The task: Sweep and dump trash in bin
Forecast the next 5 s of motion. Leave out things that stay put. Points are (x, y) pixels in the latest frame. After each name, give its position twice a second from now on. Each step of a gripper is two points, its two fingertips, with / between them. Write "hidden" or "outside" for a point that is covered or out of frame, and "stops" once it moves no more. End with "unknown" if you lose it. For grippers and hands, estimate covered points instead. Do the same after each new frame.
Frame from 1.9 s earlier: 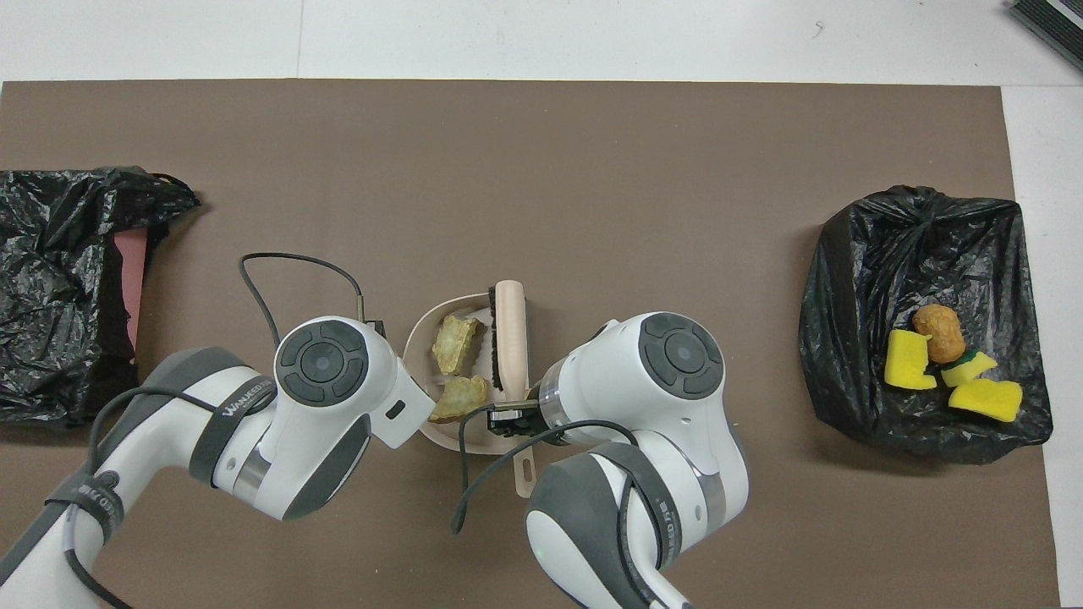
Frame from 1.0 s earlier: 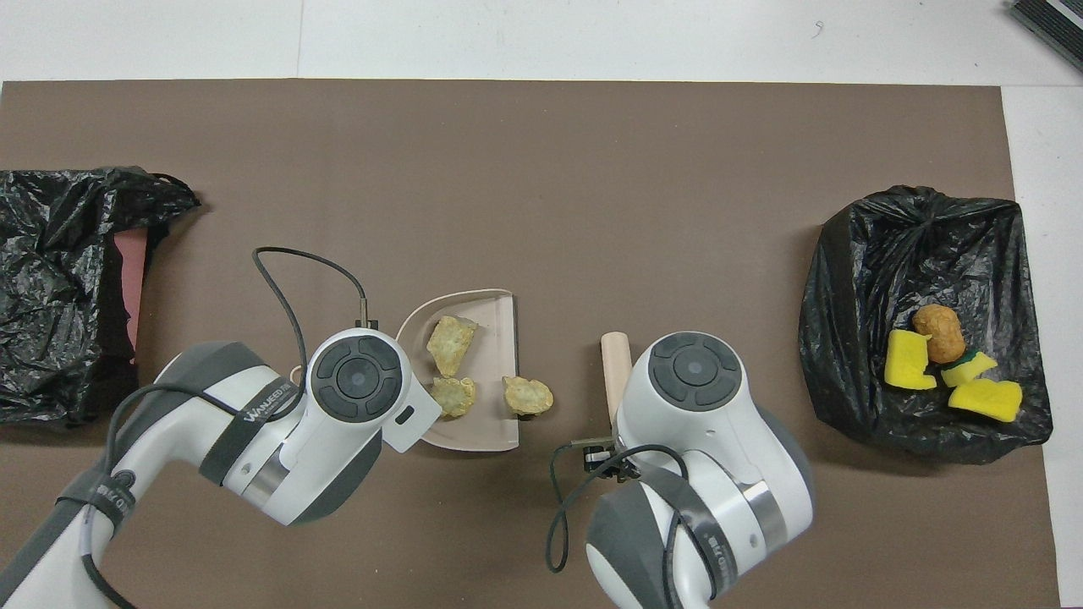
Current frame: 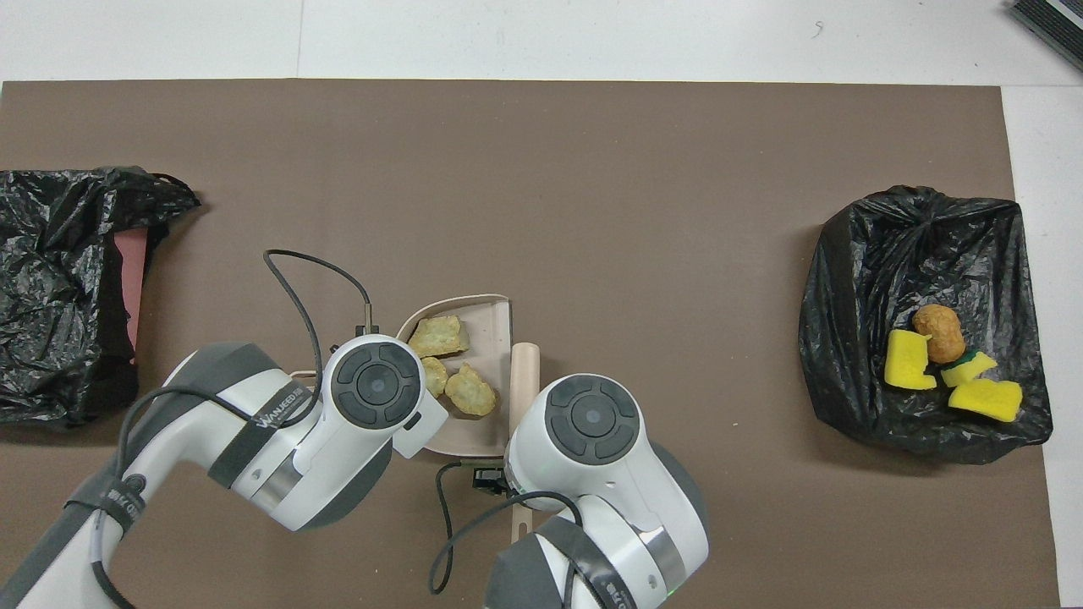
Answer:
beige dustpan: (425, 377) (426, 375) (415, 357) (359, 313) (233, 276) (114, 271) (9, 271) hidden hidden hidden hidden
beige hand brush: (523, 442) (523, 498) (521, 538) (518, 527) (521, 511) (522, 501) stops
yellowish food scrap: (438, 335) (440, 335) (425, 318) (369, 274) (244, 239) hidden hidden hidden hidden hidden (5, 222)
yellowish food scrap: (428, 377) (430, 375) (416, 361) (358, 323) (236, 296) hidden hidden hidden hidden hidden (8, 340)
yellowish food scrap: (470, 392) (472, 387) (462, 368) (409, 325) (291, 288) (155, 283) (12, 287) hidden hidden (11, 298) (14, 299)
robot's left gripper: (364, 389)/(364, 367) (363, 385)/(363, 363) (360, 376)/(359, 354) (300, 326)/(299, 303) (150, 302)/(145, 278) (14, 324)/(2, 300) outside outside outside outside outside
robot's right gripper: (530, 490)/(511, 489) (532, 564)/(512, 563) (533, 595)/(514, 596) (526, 579)/(508, 580) (530, 556)/(513, 558) (539, 541)/(514, 542) (576, 468)/(509, 465) (669, 356)/(600, 347) (804, 273)/(731, 266) (957, 267)/(873, 254) (1045, 302)/(948, 290)

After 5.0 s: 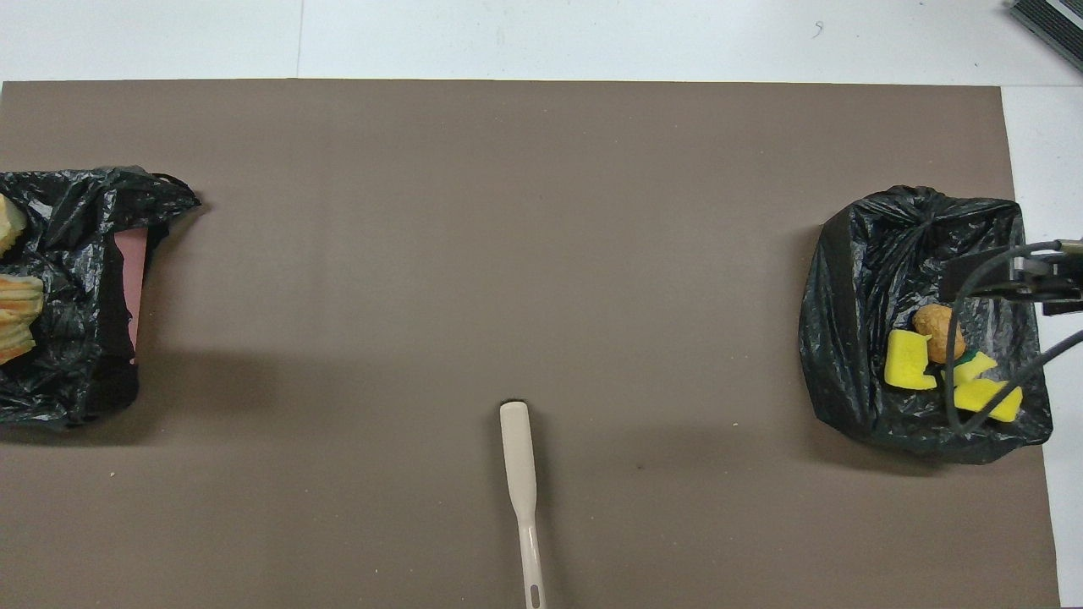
beige dustpan: hidden hidden (7, 227) (91, 203) (233, 195) (363, 205) (461, 201) (504, 210) (506, 228) stops
robot's left gripper: outside outside outside outside (168, 260)/(149, 240) (353, 290)/(330, 280) (476, 268)/(453, 266) (506, 273)/(484, 273) (510, 281)/(487, 280) (511, 252)/(447, 249) (390, 217)/(315, 203)
robot's right gripper: (1042, 301)/(945, 288) (1032, 304)/(935, 295) (1030, 305)/(933, 296) (1032, 305)/(935, 296) (1029, 306)/(932, 300) (1031, 315)/(934, 314) stops

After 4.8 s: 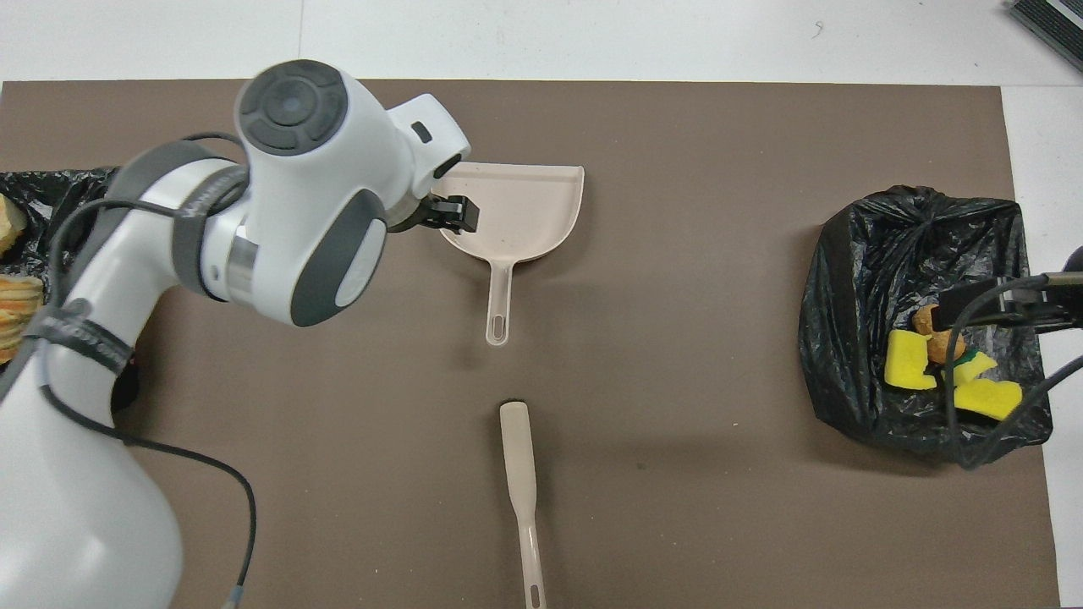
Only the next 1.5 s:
robot's left gripper: (453, 223)/(383, 214) (287, 214)/(202, 195) (151, 258)/(53, 238) (134, 283)/(36, 265)

